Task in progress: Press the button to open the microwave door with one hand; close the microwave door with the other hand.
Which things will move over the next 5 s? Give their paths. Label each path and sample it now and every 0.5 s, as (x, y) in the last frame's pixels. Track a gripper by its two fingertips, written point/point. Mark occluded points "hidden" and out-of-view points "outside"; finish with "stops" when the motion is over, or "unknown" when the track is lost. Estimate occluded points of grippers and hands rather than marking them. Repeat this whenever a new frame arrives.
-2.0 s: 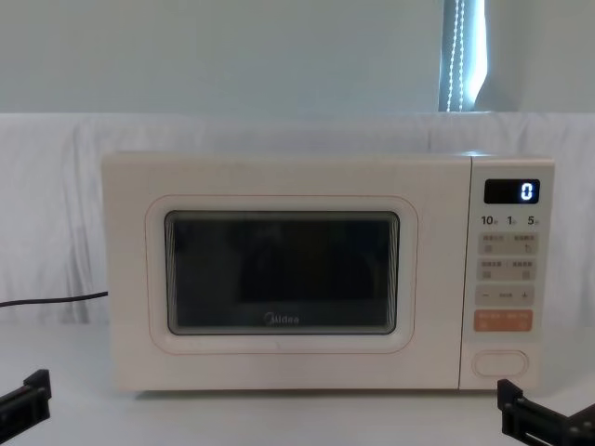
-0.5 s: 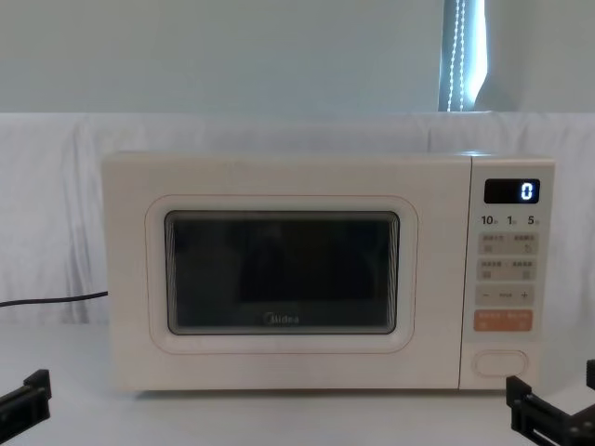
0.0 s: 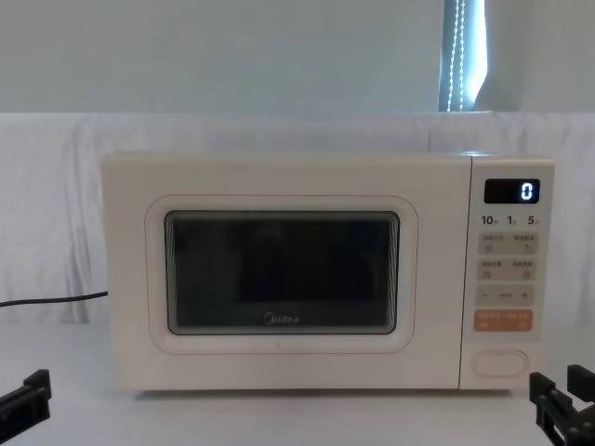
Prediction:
right gripper: (536, 383)/(574, 375) (555, 382)/(564, 381) (554, 369)/(563, 369) (539, 366)/(548, 366) (524, 365)/(532, 365) (512, 364)/(520, 364) (504, 363)/(512, 363) (507, 363)/(515, 363) (510, 363)/(517, 363) (507, 360)/(515, 360) (501, 360)/(509, 360)

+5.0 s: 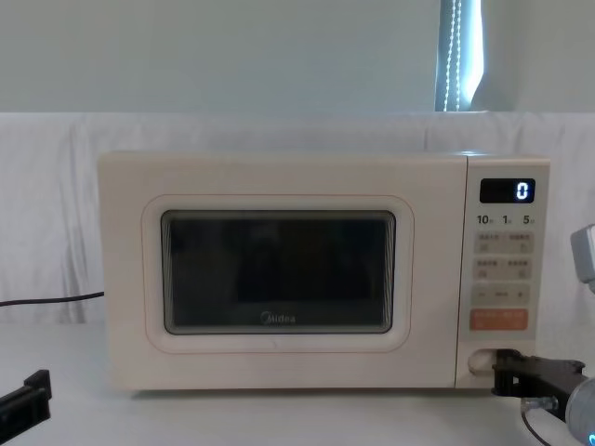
cream microwave door: (287, 271) (291, 295) (255, 308) (217, 310) (212, 310) stops
right gripper: (501, 360)/(509, 360) (492, 360)/(500, 360) (491, 359)/(499, 359) (502, 363)/(510, 363) (514, 374)/(523, 374) (531, 379)/(540, 379) (552, 376)/(560, 377) (573, 372)/(581, 372) (576, 370)/(592, 372) (556, 367)/(593, 376) (537, 367)/(593, 381)

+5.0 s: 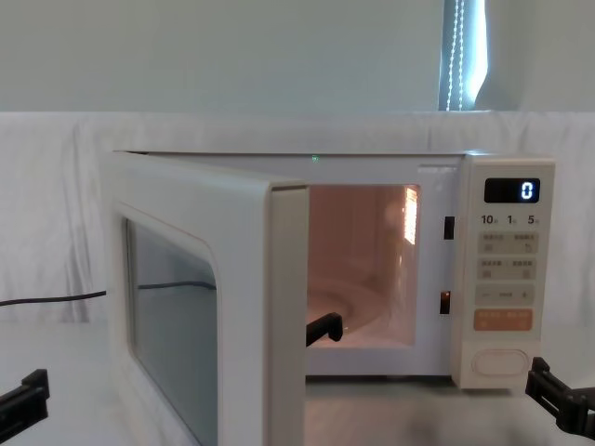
cream microwave door: (212, 310) (212, 310) (212, 310) (212, 310) (212, 310) (212, 310) (236, 309) (279, 303) (291, 297) (295, 288) (295, 281)
left gripper: (39, 378)/(0, 384) (19, 377)/(0, 380) outside outside (75, 242)/(67, 242) (107, 214)/(99, 213) (172, 190)/(165, 189) (235, 183)/(228, 181) (284, 181)/(276, 179) (298, 181)/(290, 179) (307, 180)/(300, 178)

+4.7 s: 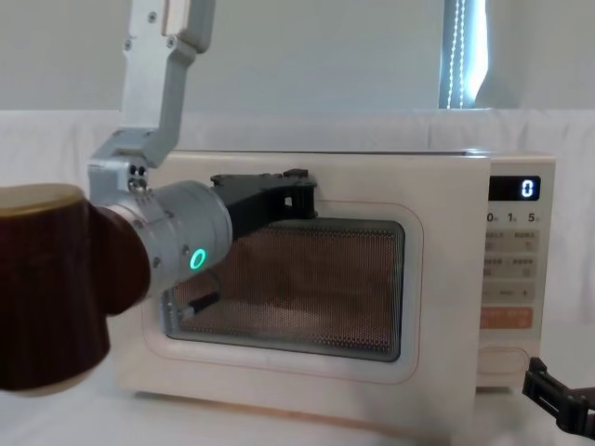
cream microwave door: (297, 284) (294, 279) (291, 273) stops
left gripper: (303, 180)/(296, 178) (310, 180)/(303, 178) (317, 179)/(310, 178) (320, 182)/(313, 181) (324, 181)/(316, 180) (324, 183)/(316, 182) (322, 184)/(315, 183) (321, 185)/(313, 184) (268, 219)/(260, 218) (215, 253)/(206, 252) (160, 298)/(152, 297)

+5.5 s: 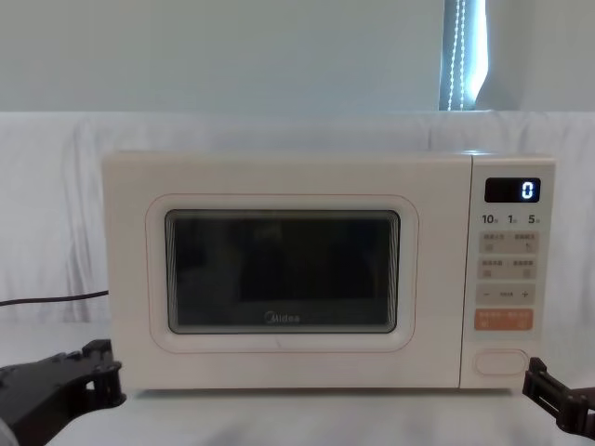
left gripper: (105, 350)/(98, 350) (100, 353)/(92, 353) (94, 356)/(87, 356) (98, 357)/(81, 358) (114, 354)/(68, 358) (132, 351)/(49, 359) stops

